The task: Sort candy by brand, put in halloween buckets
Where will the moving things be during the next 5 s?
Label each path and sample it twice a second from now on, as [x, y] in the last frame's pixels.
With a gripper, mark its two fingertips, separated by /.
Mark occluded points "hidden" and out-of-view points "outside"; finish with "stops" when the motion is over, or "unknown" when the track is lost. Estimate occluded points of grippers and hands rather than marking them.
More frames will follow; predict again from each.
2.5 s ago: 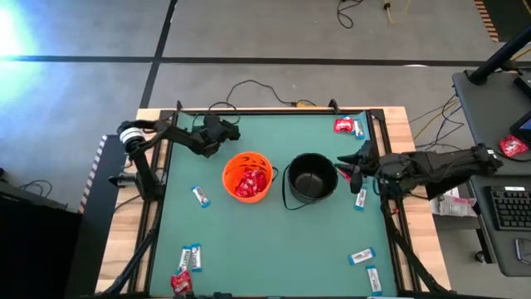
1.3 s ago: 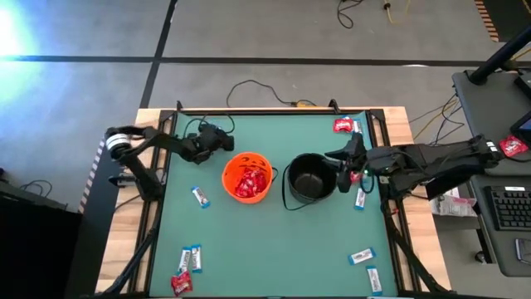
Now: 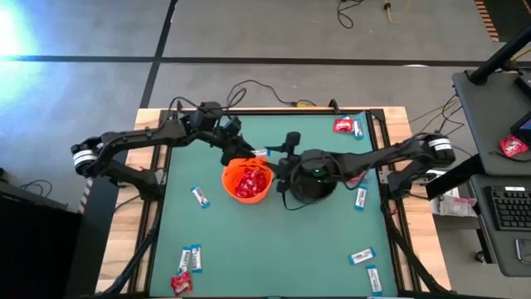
blue and white candy bar: [259, 153] [260, 157] [261, 159] hidden [309, 176] hidden hidden hidden [306, 185] stops
robot's left gripper: [256, 153]/[255, 156] [259, 162]/[258, 166] [260, 156]/[259, 161] [231, 144]/[232, 156] [222, 126]/[224, 139] [209, 119]/[213, 132] [207, 119]/[211, 132] [210, 120]/[214, 133] stops
robot's right gripper: [263, 161]/[266, 149] [258, 164]/[258, 155] [260, 158]/[260, 157] [316, 167]/[316, 166] [313, 180]/[313, 179] [312, 185]/[312, 184] [312, 186]/[315, 182] [319, 164]/[326, 159] [332, 128]/[342, 126] [338, 124]/[348, 123] [341, 122]/[344, 122]

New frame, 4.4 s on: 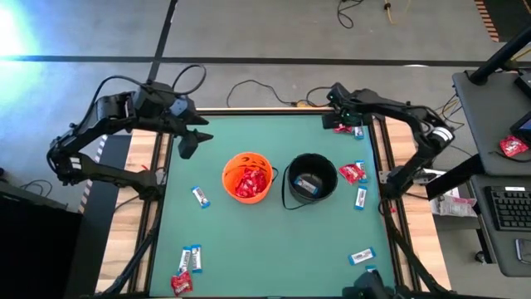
red candy packet: [344, 125] [344, 125] [344, 125] [316, 130] [289, 135] [268, 139] stops
robot's left gripper: [209, 124]/[213, 136] [209, 123]/[212, 136] [209, 123]/[212, 136] [207, 123]/[211, 135] [223, 126]/[228, 137] [240, 121]/[246, 130] [255, 123]/[263, 129] [256, 130]/[268, 134] [259, 135]/[270, 142] [260, 137]/[265, 146] [262, 144]/[262, 144]
robot's right gripper: [337, 123]/[347, 122] [340, 122]/[345, 122] [345, 120]/[346, 120] [345, 120]/[345, 120] [300, 126]/[300, 126] [289, 118]/[289, 117] [299, 124]/[299, 124] [303, 133]/[303, 133] [306, 141]/[307, 140] [309, 145]/[309, 145] [309, 148]/[309, 148]

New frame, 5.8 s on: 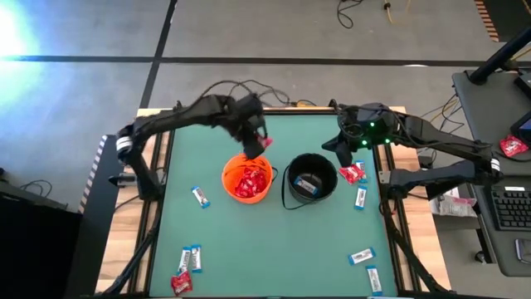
blue and white candy bar: [306, 185] [306, 185] [306, 185] [306, 185] [306, 185] [306, 185] [303, 190] [301, 195] [298, 198] [296, 200] [295, 203]
red candy packet: [263, 143] [255, 170] [253, 175] stops
red candy packet: [352, 173] [352, 173] [352, 173] [352, 173] [352, 173] [350, 175] hidden hidden hidden hidden [292, 243]
black bucket: [312, 178] [312, 178] [312, 178] [312, 178] [312, 178] [311, 179] [306, 183] [301, 188] [299, 191] stops
robot's left gripper: [257, 144]/[257, 144] [242, 180]/[242, 180] [237, 170]/[240, 176] [239, 160]/[247, 175] [235, 156]/[244, 170] [237, 165]/[244, 181] [231, 171]/[237, 188] [233, 183]/[238, 201] [231, 214]/[234, 233] [242, 241]/[243, 260] [248, 253]/[249, 271]
robot's right gripper: [322, 146]/[322, 146] [321, 147]/[321, 147] [351, 162]/[351, 162] [344, 170]/[344, 170] [354, 161]/[354, 161] [353, 173]/[353, 173] [352, 189]/[352, 189] [347, 203]/[347, 203] [317, 240]/[318, 240] [302, 249]/[302, 248] [296, 226]/[296, 226]

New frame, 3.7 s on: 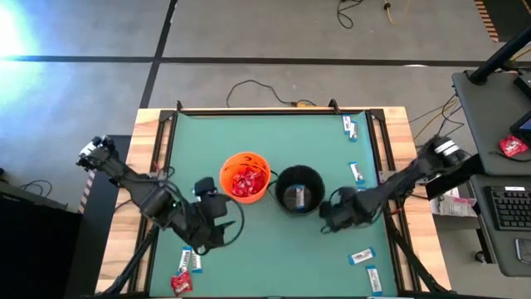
red candy packet: hidden hidden hidden [292, 243] hidden hidden hidden [284, 252] [278, 235] [257, 182] [258, 180]
robot's left gripper: [232, 200]/[235, 220] [236, 226]/[239, 245] [246, 248]/[248, 267] [251, 250]/[252, 267] [266, 238]/[268, 255] [273, 240]/[273, 258] [278, 243]/[280, 258] [281, 249]/[281, 250] [272, 236]/[272, 237] [255, 186]/[255, 187] [245, 173]/[245, 174]
robot's right gripper: [338, 216]/[338, 216] [302, 245]/[302, 244] [302, 250]/[302, 250] [297, 212]/[297, 212] [305, 232]/[305, 231] [281, 244]/[281, 244] [281, 242]/[281, 241] [287, 235]/[287, 235] [301, 219]/[301, 218] [299, 208]/[299, 208] [303, 194]/[303, 193]

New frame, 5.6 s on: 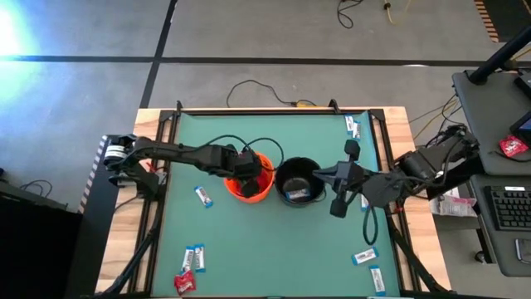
red candy packet: [185, 282] [185, 282] [185, 282] [185, 282] hidden hidden [203, 243] [245, 175] [246, 177] stops
robot's left gripper: [246, 169]/[250, 174] [242, 212]/[243, 220] [194, 260]/[199, 270] [177, 280]/[185, 292] [183, 279]/[189, 292] [183, 276]/[184, 278] [204, 247]/[205, 249] [240, 178]/[241, 180] [255, 158]/[256, 159] [256, 166]/[257, 168] [250, 165]/[253, 177]
robot's right gripper: [314, 173]/[314, 173] [311, 168]/[311, 168] [298, 183]/[298, 182] [286, 201]/[286, 201] [284, 213]/[284, 213] [284, 214]/[284, 214] [285, 211]/[285, 211] [294, 214]/[294, 214] [324, 243]/[324, 242] [324, 241]/[324, 241] [325, 236]/[325, 236]

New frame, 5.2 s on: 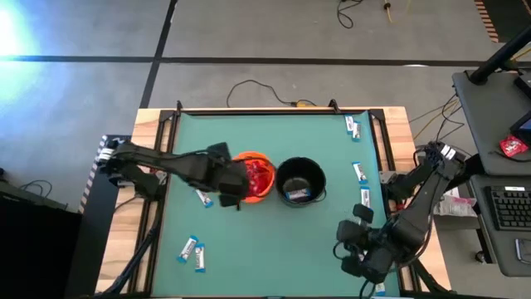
blue and white candy bar: [365, 256] hidden hidden hidden hidden hidden [346, 252] [346, 252] hidden hidden hidden
robot's left gripper: [233, 163]/[236, 177] [208, 178]/[215, 191] [201, 195]/[207, 209] [198, 193]/[204, 206] [194, 190]/[200, 204] [193, 191]/[200, 205] stops
robot's right gripper: [339, 239]/[339, 239] [350, 238]/[351, 227] [359, 247]/[359, 237] [365, 262]/[364, 252] [343, 266]/[341, 256] [331, 264]/[329, 255] [362, 258]/[361, 247] [360, 262]/[360, 250] [353, 260]/[353, 249] [323, 257]/[323, 248] [315, 242]/[316, 233]

